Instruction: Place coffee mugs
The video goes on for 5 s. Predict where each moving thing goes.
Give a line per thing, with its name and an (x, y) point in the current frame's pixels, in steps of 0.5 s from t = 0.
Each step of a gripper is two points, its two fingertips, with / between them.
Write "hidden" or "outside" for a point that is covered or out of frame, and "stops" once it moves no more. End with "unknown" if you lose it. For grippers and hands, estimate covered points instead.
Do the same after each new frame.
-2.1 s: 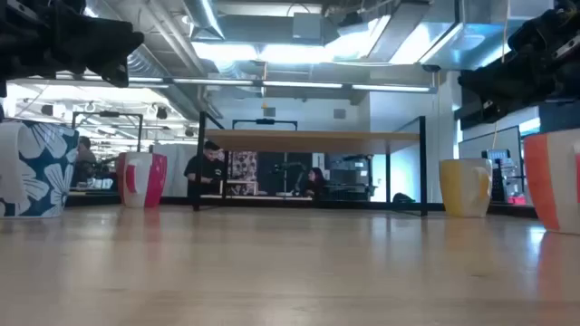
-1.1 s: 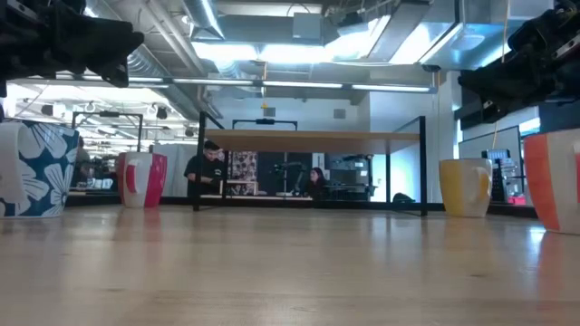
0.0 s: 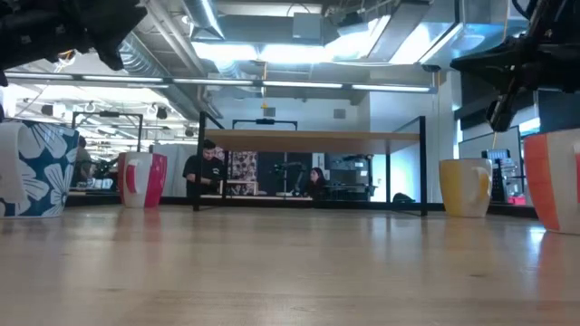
robot's left gripper: (145, 8)/outside (145, 9)/outside (165, 27)/(164, 15) (184, 11)/(186, 1) (192, 22)/(198, 17) (166, 83)/(172, 82) (157, 110)/(169, 106) (153, 137)/(165, 134) (154, 154)/(165, 154) (151, 166)/(160, 167) (156, 166)/(157, 166)

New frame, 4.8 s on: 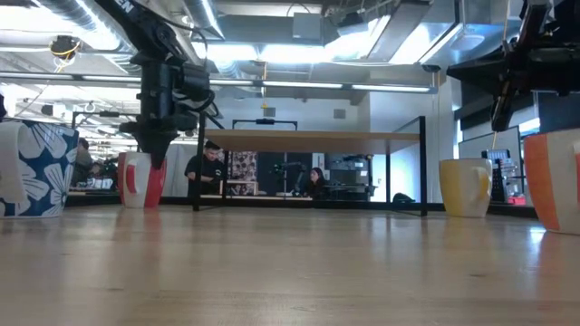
red and white striped mug: (142, 179) (141, 158) (179, 89) (228, 35) (261, 42) (245, 78) (240, 89) (236, 100) (233, 109) (234, 110) (239, 110)
robot's left gripper: (156, 167)/(158, 167) (156, 145)/(156, 145) (191, 77)/(191, 76) (238, 17)/(238, 16) (269, 23)/(270, 22) (254, 63)/(255, 63) (251, 92)/(252, 92) (246, 98)/(246, 98) (245, 100)/(245, 100) (244, 104)/(247, 103) (243, 105)/(249, 103)
robot's right gripper: (446, 71)/(446, 72) (446, 73)/(446, 74) (446, 72)/(446, 73) (448, 73)/(448, 73) (448, 87)/(448, 87) stops

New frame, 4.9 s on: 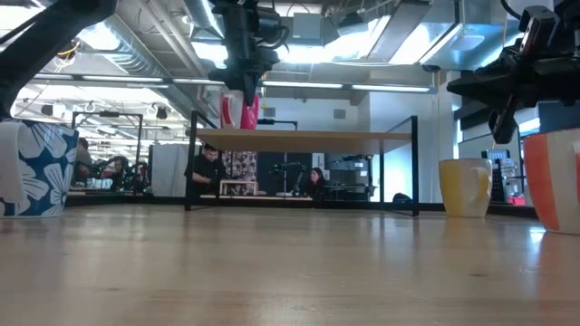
blue mug with white flowers: (32, 168) (32, 168) (32, 168) (32, 168) (32, 168) (32, 168) (32, 168) (32, 168) (32, 168) (59, 145) (100, 109)
robot's left gripper: (243, 105)/(249, 103) (246, 84)/(251, 82) (252, 40)/(258, 36) outside (198, 3)/outside (141, 64)/(138, 57) (88, 116)/(80, 112) (82, 127)/(68, 122) (64, 151)/(49, 147) (63, 152)/(62, 151) (115, 99)/(114, 98)

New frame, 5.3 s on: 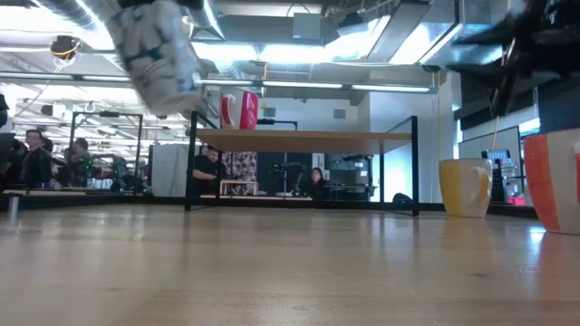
blue mug with white flowers: (158, 57) (222, 37) (245, 39) (259, 47) (272, 55) (272, 51) (286, 38) (287, 59) (283, 90) (280, 108) (279, 111)
robot's left gripper: (157, 62)/(157, 61) (211, 40)/(211, 39) (251, 54)/(251, 54) (256, 53)/(257, 52) (256, 52)/(257, 52) (256, 52)/(260, 46) outside outside outside stops
robot's right gripper: (450, 40)/(445, 62) outside/(382, 11) (338, 2)/(338, 19) (298, 14)/(303, 27) (290, 30)/(293, 35) (292, 31)/(293, 33) (304, 13)/(306, 15) (291, 25)/(294, 26) (282, 70)/(285, 71) (276, 97)/(279, 98) (275, 104)/(278, 104)

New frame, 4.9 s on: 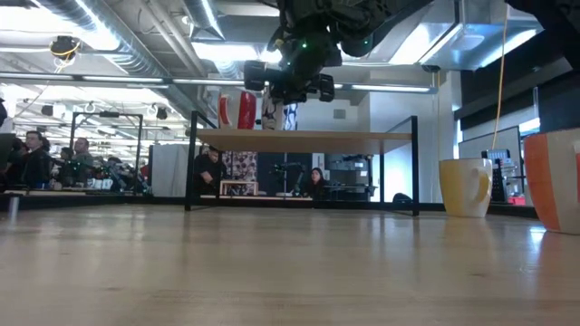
robot's right gripper: (275, 102)/(278, 103) (270, 103)/(280, 105) (270, 83)/(285, 86) outside outside outside outside outside outside outside outside

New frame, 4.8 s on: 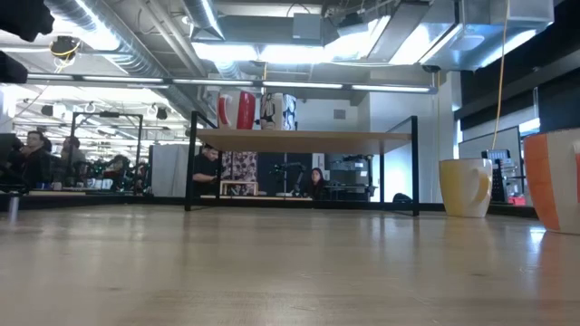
white mug with navy leaf pattern: hidden hidden (210, 30) (224, 35) (234, 37) (236, 34) (260, 22) (305, 25) (324, 67) (322, 105) (319, 108)
robot's left gripper: outside (98, 24)/(98, 21) (189, 41)/(190, 39) (208, 47)/(209, 46) (213, 47)/(214, 45) (213, 47)/(215, 45) outside outside outside outside outside
robot's right gripper: outside outside outside outside (248, 1)/(263, 7) (251, 6)/(254, 8) outside outside/(321, 0) (325, 47)/(328, 48) (320, 90)/(323, 91) (319, 104)/(322, 105)

